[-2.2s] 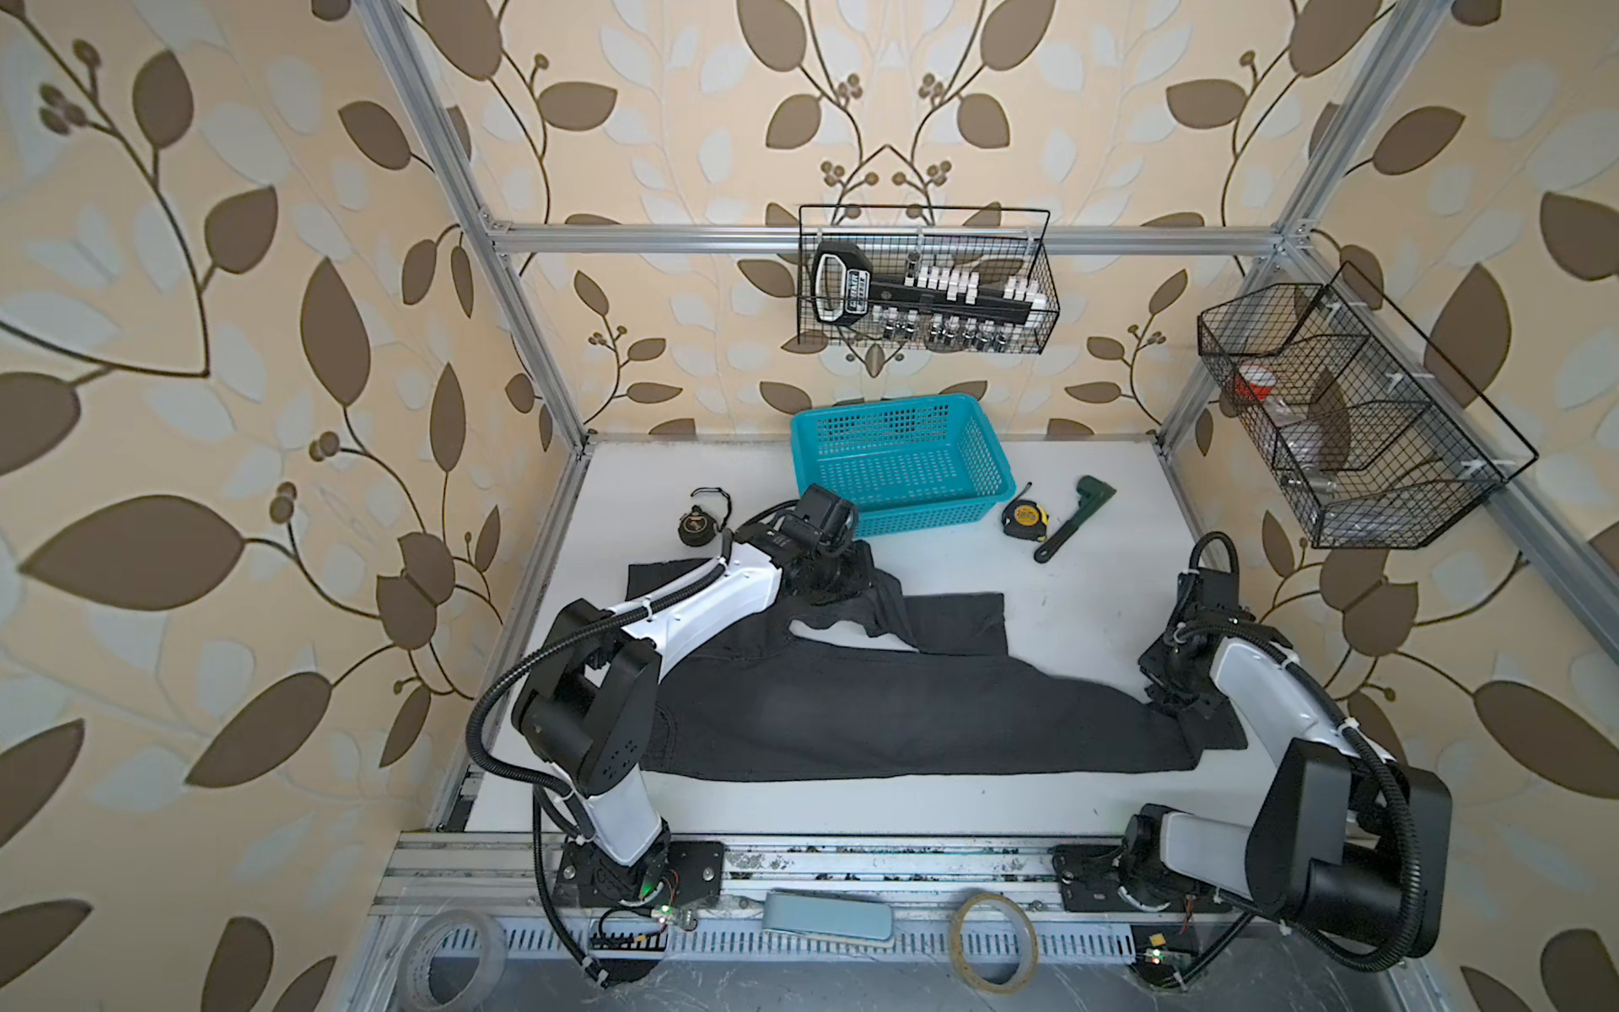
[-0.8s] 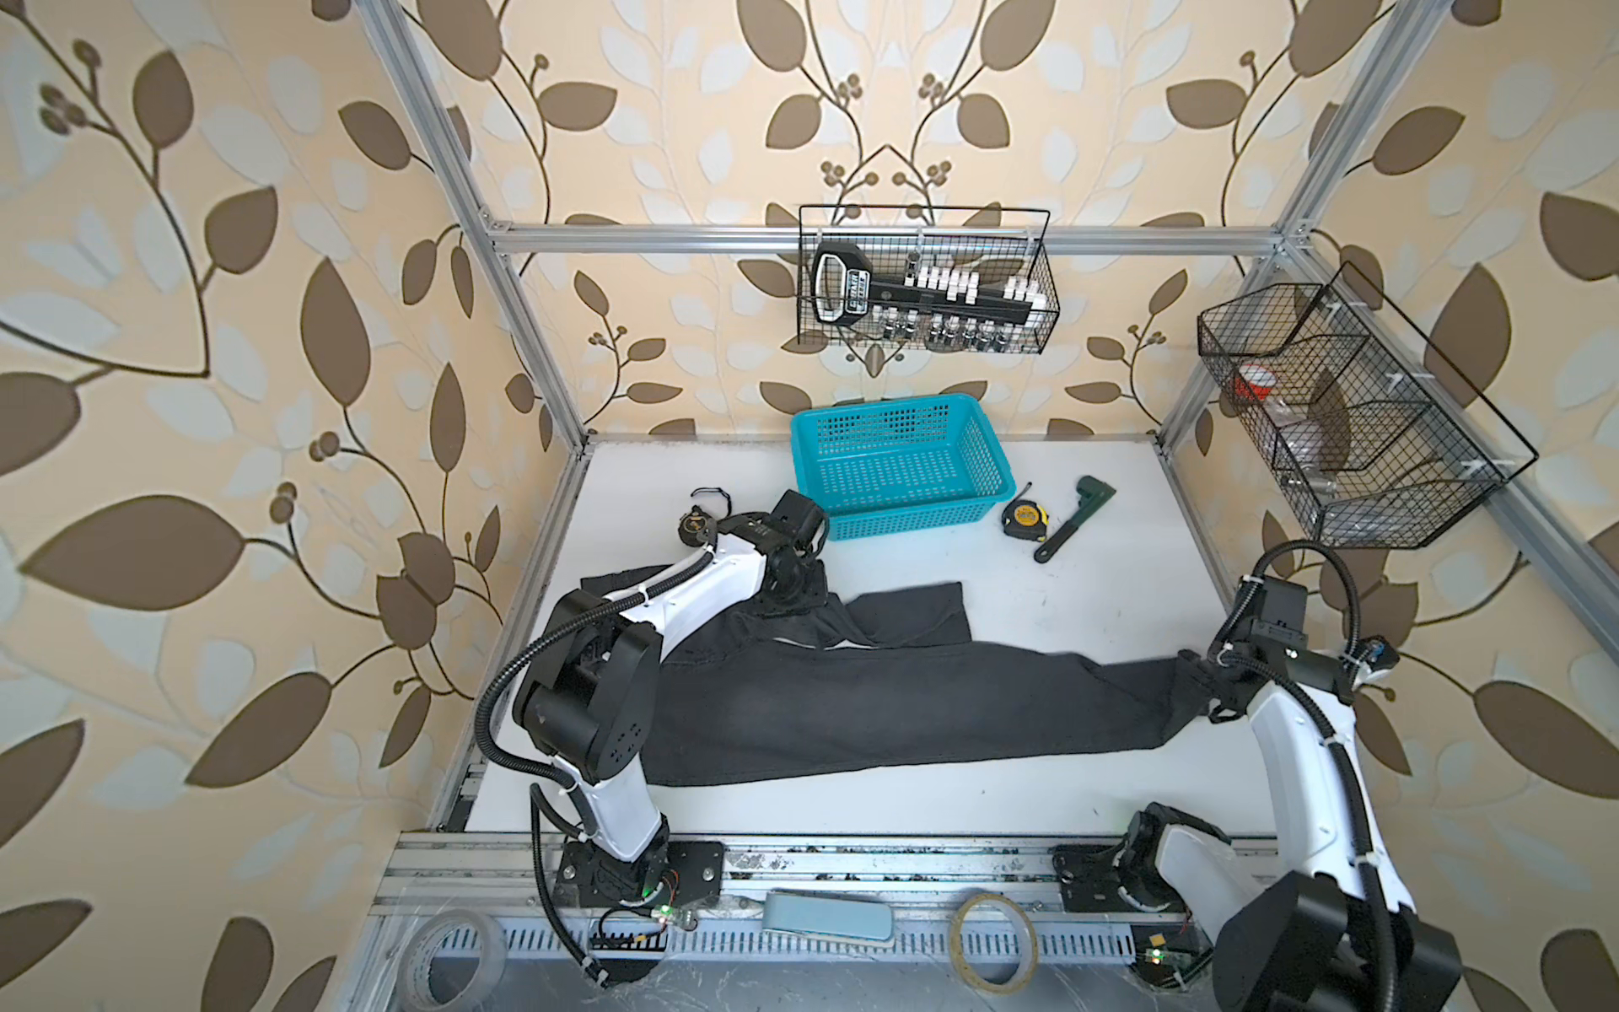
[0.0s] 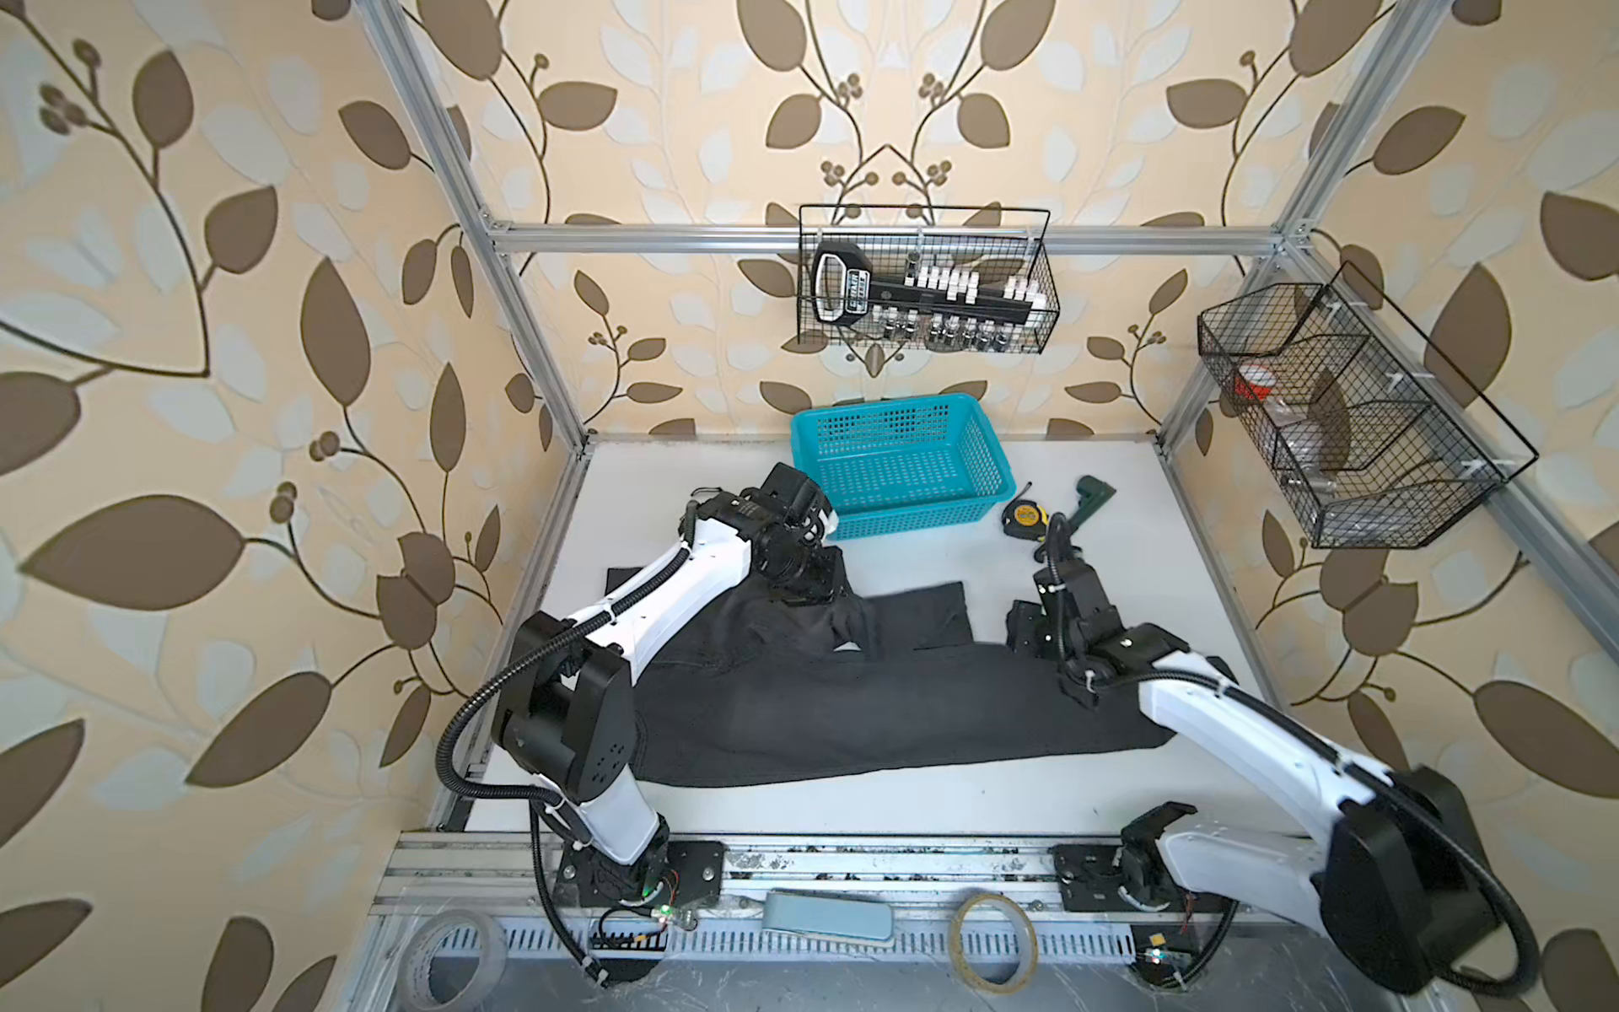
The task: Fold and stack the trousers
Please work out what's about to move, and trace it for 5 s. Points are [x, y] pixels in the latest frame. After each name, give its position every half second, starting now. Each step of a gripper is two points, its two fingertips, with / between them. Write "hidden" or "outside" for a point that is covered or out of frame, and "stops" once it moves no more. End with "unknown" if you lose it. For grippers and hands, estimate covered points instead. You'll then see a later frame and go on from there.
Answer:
dark grey trousers: [835, 686] [835, 684] [840, 678] [846, 674] [847, 678] [850, 669] stops
left gripper: [837, 597]/[820, 607] [777, 561]/[756, 574] [745, 559]/[721, 573] [740, 582]/[713, 594] [736, 596]/[706, 606] [736, 597]/[706, 607] [736, 597]/[706, 607] [742, 579]/[710, 591] [751, 591]/[716, 602] [754, 608]/[719, 618] [747, 614]/[711, 624]
right gripper: [1017, 627]/[1027, 653] [967, 615]/[977, 636] [958, 586]/[969, 602] [990, 577]/[1003, 593] [1029, 622]/[1045, 639] [1044, 605]/[1061, 620] [1043, 612]/[1060, 631] [1002, 647]/[1021, 665] [1022, 639]/[1041, 655] [1073, 626]/[1089, 640] [1097, 583]/[1112, 596]

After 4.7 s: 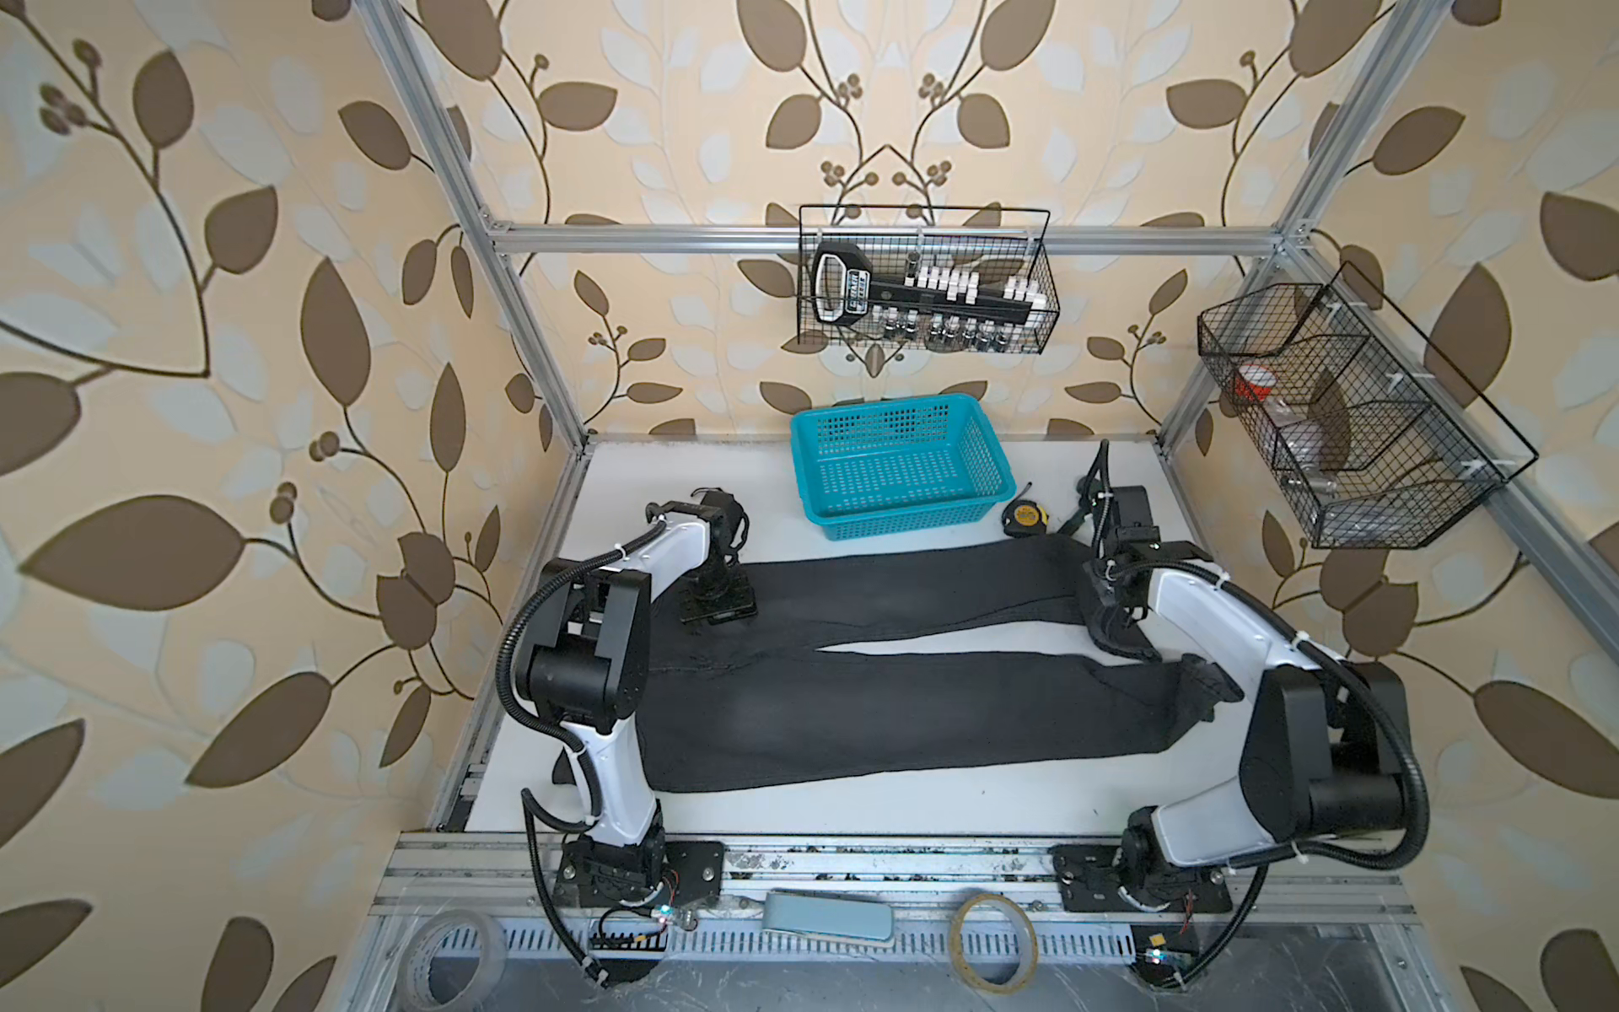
left gripper: [751, 612]/[716, 622] [744, 615]/[708, 625] [754, 590]/[719, 603] [777, 632]/[739, 645] [785, 611]/[747, 623] stops
right gripper: [1103, 627]/[1118, 640] [1093, 554]/[1108, 567] [1130, 588]/[1156, 607] [1159, 670]/[1191, 701] [1163, 654]/[1196, 691] [1149, 647]/[1178, 677] [1142, 671]/[1168, 695] [1145, 669]/[1168, 690] [1172, 649]/[1187, 671] [1181, 652]/[1203, 686] [1154, 658]/[1188, 693]

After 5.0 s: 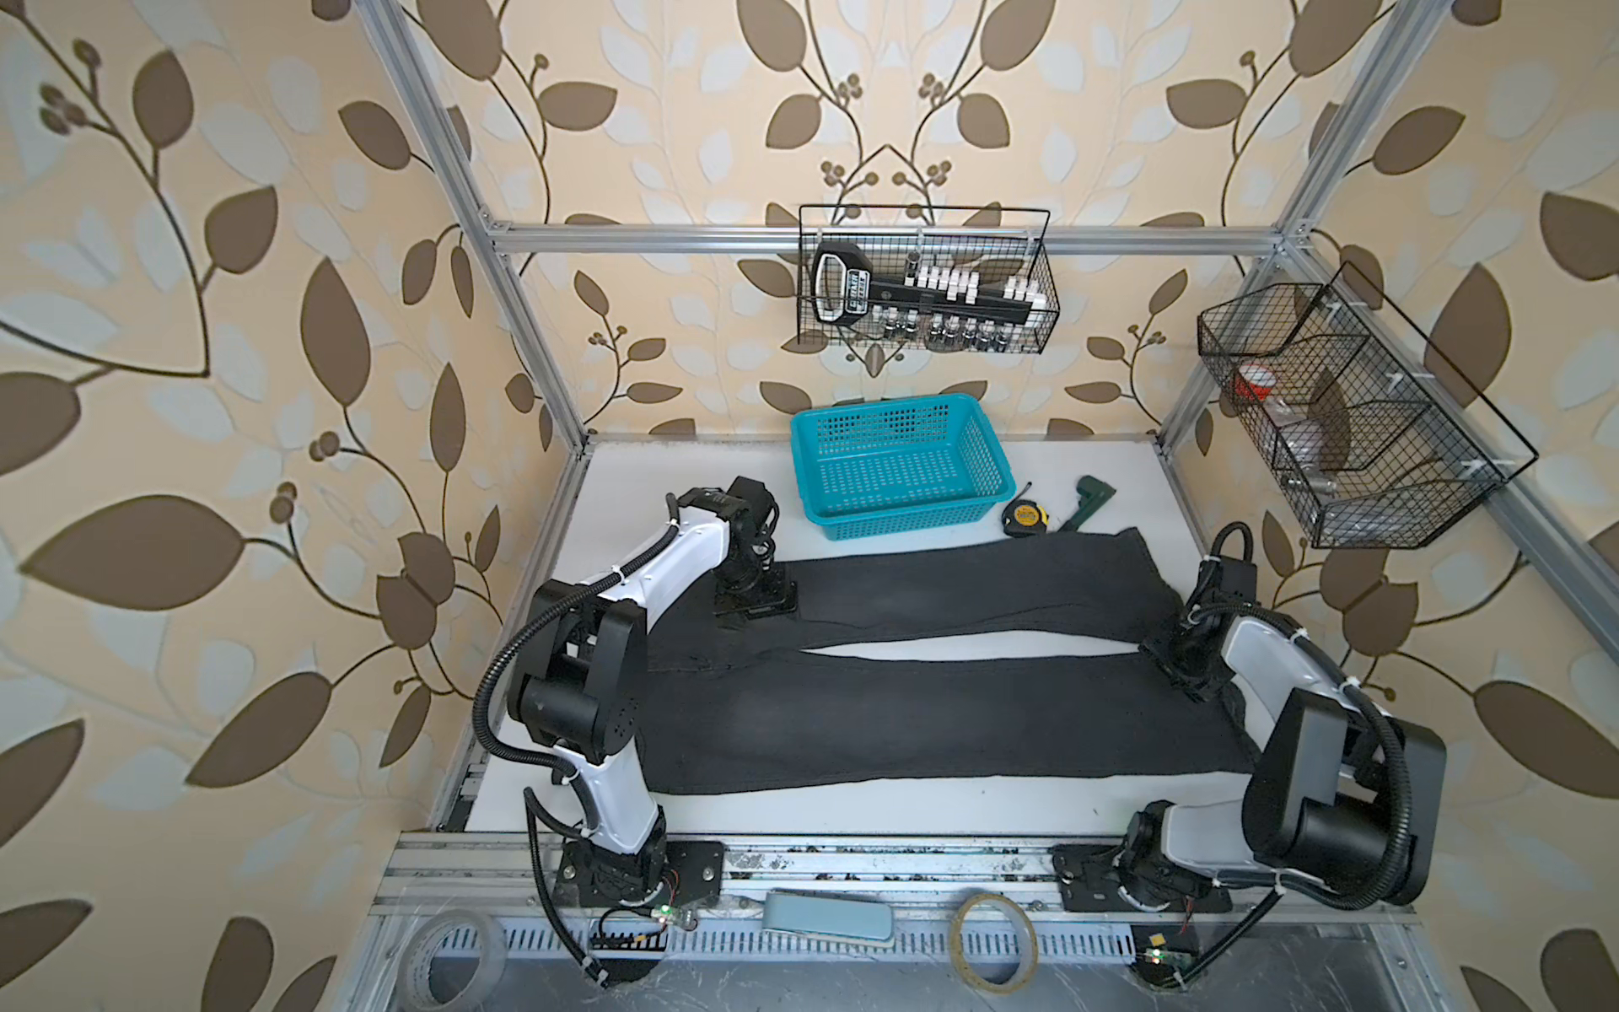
left gripper: [792, 605]/[754, 617] [754, 559]/[716, 574] [703, 536]/[660, 564] [673, 542]/[643, 570] [672, 546]/[643, 573] [664, 543]/[646, 561] [658, 537]/[644, 550] stops
right gripper: [1151, 658]/[1186, 693] [1133, 612]/[1169, 648] [1098, 557]/[1136, 597] [1093, 531]/[1131, 574] [1101, 524]/[1136, 566] [1109, 532]/[1134, 560] [1113, 532]/[1131, 551] [1109, 533]/[1126, 549] [1101, 529]/[1119, 545] [1133, 531]/[1151, 547] [1171, 569]/[1188, 587]

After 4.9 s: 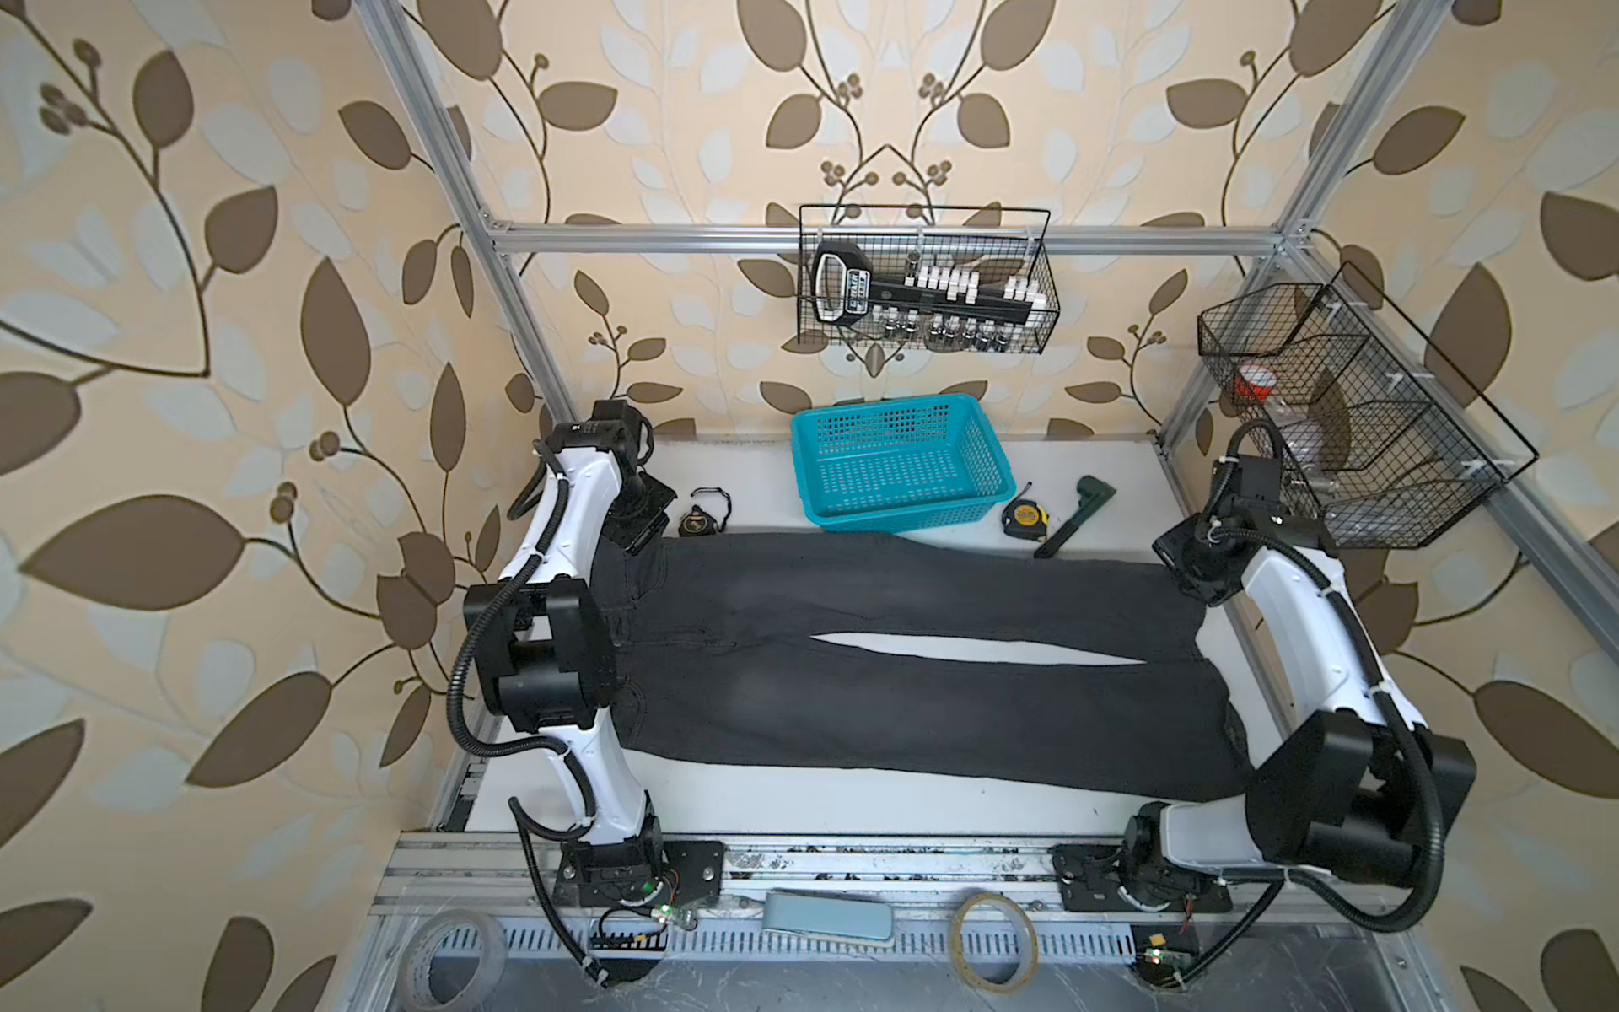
dark grey trousers: [890, 660] [888, 663] [885, 682] [883, 700] [884, 710] [889, 719] [895, 724] [895, 724] [895, 722] [889, 660] [883, 640]
left gripper: [653, 536]/[637, 549] [645, 541]/[630, 554] [634, 589]/[619, 601] [622, 635]/[607, 648] [608, 671]/[593, 684] [609, 699]/[592, 713] [623, 676]/[593, 702] [689, 651]/[655, 680] [692, 666]/[669, 684] [689, 613]/[668, 628] [673, 584]/[650, 602]
right gripper: [1169, 564]/[1186, 582] [1176, 582]/[1194, 602] [1187, 644]/[1203, 664] [1199, 704]/[1214, 724] [1211, 734]/[1227, 755] [1218, 737]/[1237, 763] [1223, 701]/[1254, 754] [1130, 687]/[1178, 740] [1086, 699]/[1124, 735] [1058, 640]/[1087, 665] [1007, 589]/[1019, 620]

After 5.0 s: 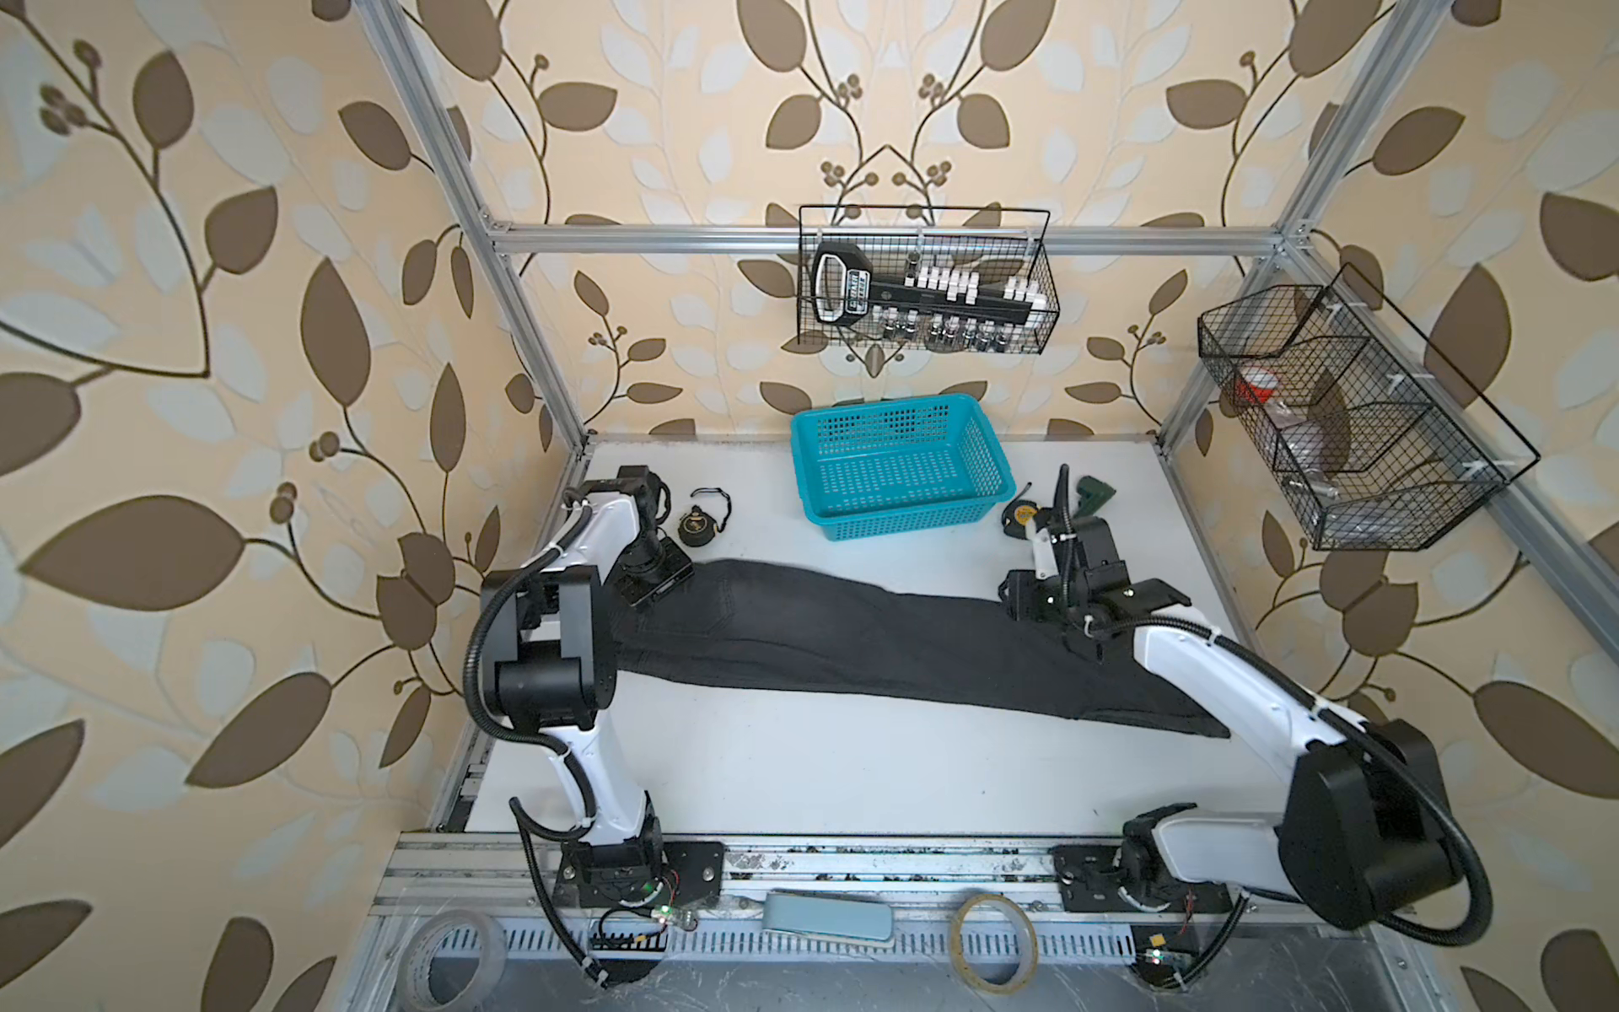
left gripper: [673, 584]/[650, 602] [627, 604]/[604, 626] [613, 608]/[591, 631] [612, 606]/[589, 628] [605, 597]/[584, 620] [600, 604]/[579, 627] [608, 646]/[587, 667] [612, 653]/[589, 676] [612, 668]/[589, 690] [614, 669]/[588, 696] [635, 638]/[597, 673]
right gripper: [1007, 589]/[1019, 620] [877, 631]/[900, 660] [841, 650]/[870, 682] [840, 655]/[873, 691] [837, 644]/[870, 681] [840, 643]/[874, 683] [851, 668]/[890, 708] [860, 654]/[899, 695] [850, 679]/[891, 718] [862, 663]/[899, 703] [923, 660]/[944, 693]

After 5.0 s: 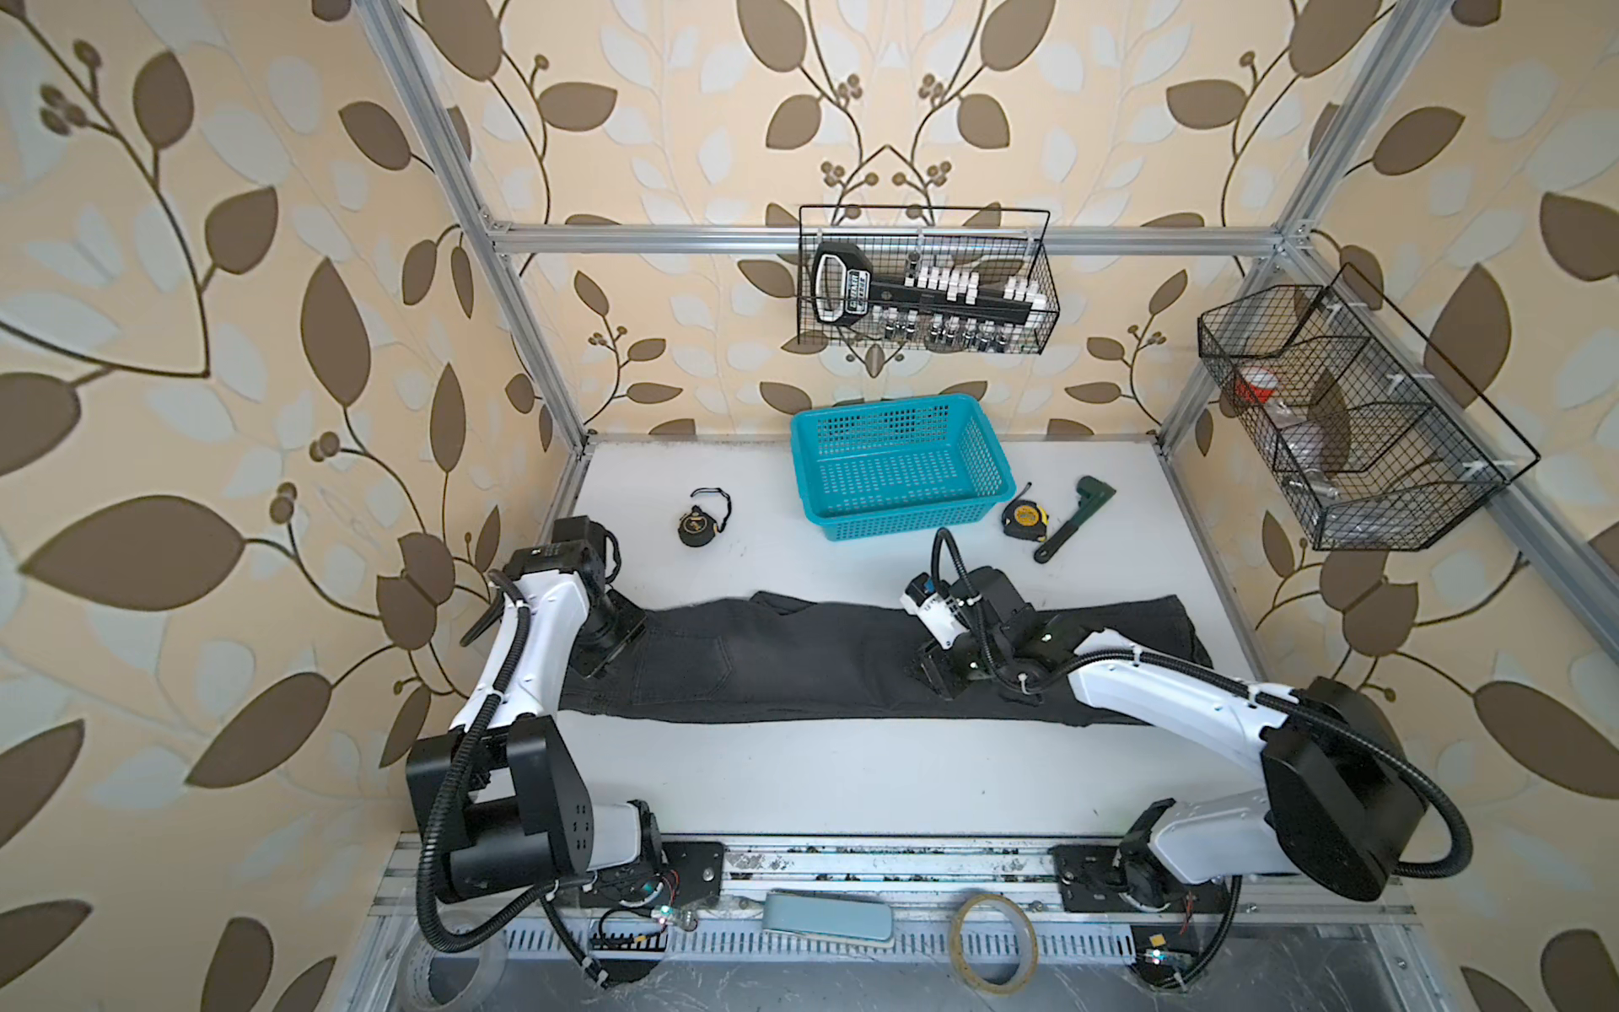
left gripper: [635, 638]/[597, 673] [649, 643]/[613, 673] [662, 649]/[629, 673] [659, 636]/[622, 661] [678, 610]/[640, 640] [689, 626]/[651, 655] [693, 640]/[655, 668] [693, 638]/[653, 668] [693, 636]/[653, 667] [693, 634]/[653, 664] [693, 611]/[653, 641]
right gripper: [923, 660]/[944, 693] [981, 647]/[996, 677] [1038, 633]/[1049, 661] [1129, 658]/[1159, 692] [1146, 669]/[1186, 701] [1152, 657]/[1186, 681] [1154, 646]/[1185, 664] [1159, 647]/[1186, 665] [1155, 641]/[1176, 656] [1149, 636]/[1166, 649] [1172, 626]/[1191, 642]

